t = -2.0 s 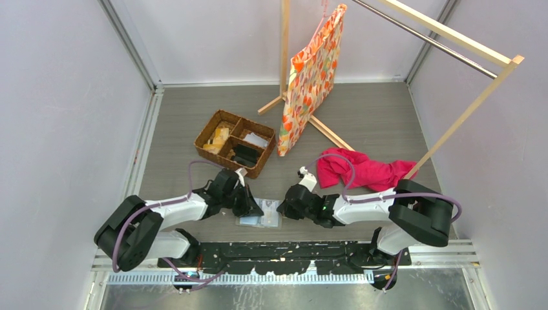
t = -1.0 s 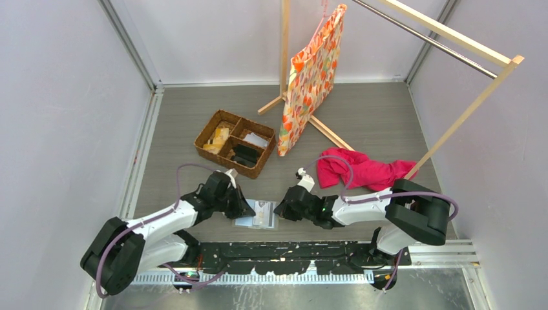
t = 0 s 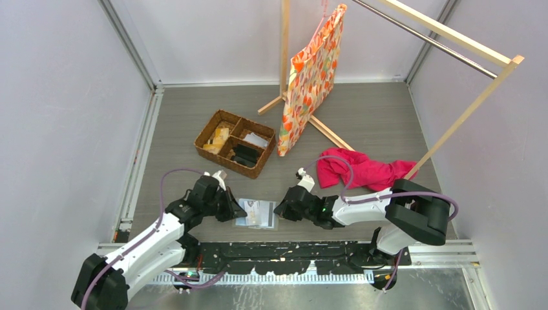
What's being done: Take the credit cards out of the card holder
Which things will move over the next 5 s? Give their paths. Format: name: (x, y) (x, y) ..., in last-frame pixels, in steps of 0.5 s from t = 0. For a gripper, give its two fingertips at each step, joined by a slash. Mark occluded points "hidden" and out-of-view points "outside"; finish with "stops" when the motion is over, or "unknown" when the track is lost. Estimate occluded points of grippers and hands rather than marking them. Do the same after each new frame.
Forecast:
white patterned credit card: (253, 212) (254, 213) (255, 213) (254, 213) (250, 202) (245, 183) (247, 145) (250, 132) (253, 136) stops
robot's left gripper: (246, 213)/(246, 213) (247, 213)/(247, 213) (249, 213)/(249, 213) (250, 214)/(253, 212) (252, 213)/(252, 213) (243, 185)/(243, 185) (244, 144)/(244, 143) (249, 133)/(249, 133) (252, 133)/(254, 130) (245, 133)/(248, 130) (251, 195)/(254, 194)
robot's right gripper: (275, 211)/(276, 211) (273, 209)/(274, 209) (262, 213)/(263, 213) (260, 213)/(262, 213) (260, 213)/(263, 214) (271, 201)/(283, 204) (298, 194)/(313, 199) (304, 196)/(318, 201) (303, 197)/(318, 202) (300, 200)/(315, 205) (272, 207)/(285, 209)

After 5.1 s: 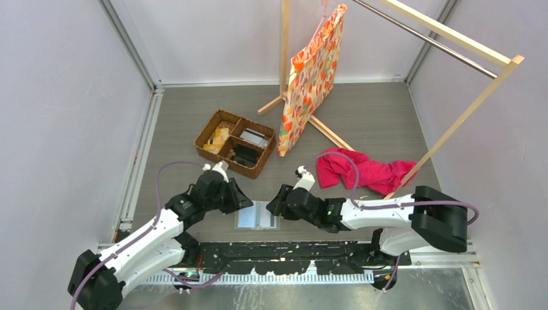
robot's left gripper: (248, 204)/(252, 203) (254, 213)/(257, 211) (259, 213)/(262, 212) (258, 214)/(261, 213) (259, 216)/(261, 214) (259, 216)/(261, 215) (259, 215)/(259, 215) (253, 214)/(254, 214) stops
robot's right gripper: (268, 206)/(278, 208) (272, 208)/(277, 210) (269, 206)/(274, 207) (271, 210)/(276, 211) (273, 212)/(277, 213) (274, 213)/(275, 213) (274, 212)/(274, 212) (273, 212)/(274, 213) (271, 211)/(273, 212) (267, 215)/(269, 215) (267, 215)/(269, 215)

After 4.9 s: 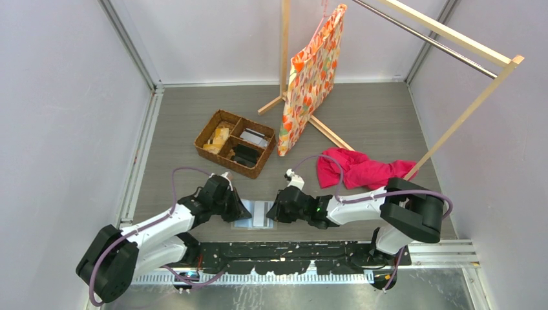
open card holder with clear sleeves: (254, 215) (253, 215) (252, 215) (247, 217) stops
silver credit card with dark stripe: (260, 214) (259, 214) (254, 214) (246, 216) (241, 217) (235, 222) (237, 221) (240, 220) (241, 219) (247, 218) (256, 207)
black credit card: hidden (265, 215) (263, 215) (256, 216) stops
robot's left gripper: (250, 215)/(250, 215) (251, 215)/(251, 215) (247, 217)/(247, 217) (233, 221)/(235, 220) (222, 209)/(225, 208) (218, 206)/(221, 205) (229, 214)/(230, 213) (231, 219)/(232, 218) stops
robot's right gripper: (267, 215)/(269, 215) (265, 214)/(267, 214) (257, 213)/(259, 213) (240, 216)/(242, 216) (234, 221)/(244, 220) (221, 225)/(231, 222) (246, 217)/(253, 216) (243, 216)/(249, 216) (243, 216)/(245, 216) (252, 215)/(252, 215) (268, 213)/(268, 213)

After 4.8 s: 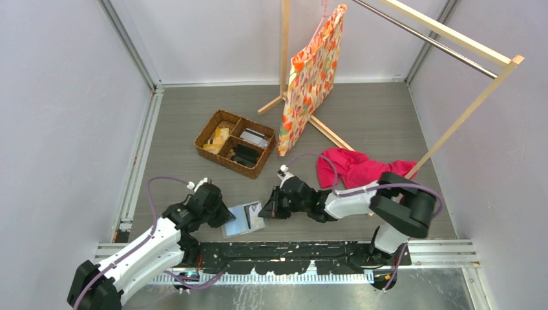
silver credit card with dark stripe: (254, 216) (260, 188) (254, 155) (243, 137) (251, 138) (255, 139) (253, 139) hidden hidden hidden (254, 138)
robot's left gripper: (232, 218)/(233, 217) (227, 206)/(229, 205) (222, 203)/(224, 202) (217, 206)/(219, 205) (218, 207)/(219, 206) (218, 208)/(220, 207) (220, 208)/(222, 207) (221, 208)/(223, 207) (222, 208)/(224, 207) (237, 210)/(239, 209) (243, 215)/(245, 213)
robot's right gripper: (260, 215)/(260, 215) (269, 189)/(269, 189) (256, 154)/(256, 154) (243, 132)/(243, 132) (247, 124)/(247, 124) (249, 131)/(249, 131) (261, 125)/(261, 125) (259, 134)/(259, 133) (246, 140)/(252, 133) (255, 183)/(263, 179) (252, 212)/(259, 210)

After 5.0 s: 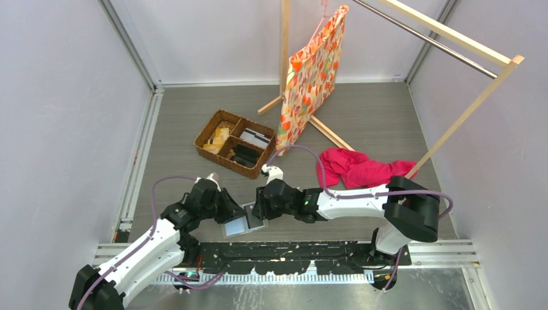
black credit card: (253, 216) (253, 215) (255, 215) (263, 213) (263, 213) (262, 213) (259, 213) (258, 213) (257, 213) (249, 214) (239, 202)
robot's left gripper: (243, 214)/(246, 212) (243, 218)/(245, 217) (244, 216)/(246, 215) (254, 213)/(256, 212) (254, 211)/(256, 210) (253, 213)/(256, 211) (253, 214)/(256, 212) (251, 213)/(253, 211) (251, 213)/(251, 213) (243, 212)/(243, 212) (234, 201)/(234, 201)
robot's right gripper: (253, 213)/(260, 211) (254, 207)/(260, 206) (259, 209)/(262, 209) (276, 209)/(279, 210) (265, 207)/(269, 207) (265, 210)/(270, 210) (262, 210)/(266, 211) (261, 209)/(265, 210) (260, 208)/(264, 209) (262, 207)/(266, 208) (267, 206)/(271, 207)

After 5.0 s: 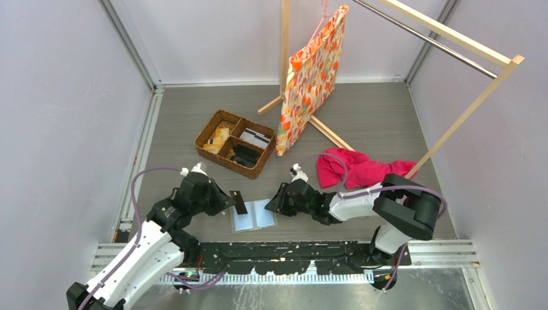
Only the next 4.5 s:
black credit card: (239, 202) (239, 168) (240, 156) (242, 154) stops
robot's left gripper: (234, 202)/(234, 202) (236, 167)/(236, 167) (237, 148)/(237, 148) (234, 157)/(238, 152) (238, 160)/(243, 157) (249, 210)/(252, 208) (249, 213)/(252, 211) (252, 212)/(255, 210) (240, 197)/(246, 195) (218, 171)/(227, 170)
robot's right gripper: (266, 206)/(271, 207) (279, 201)/(288, 203) (294, 202)/(304, 204) (295, 202)/(306, 204) (269, 203)/(280, 203) (269, 210)/(280, 210) (267, 211)/(271, 211) (265, 213)/(265, 213) (277, 190)/(292, 191) (335, 161)/(362, 169)

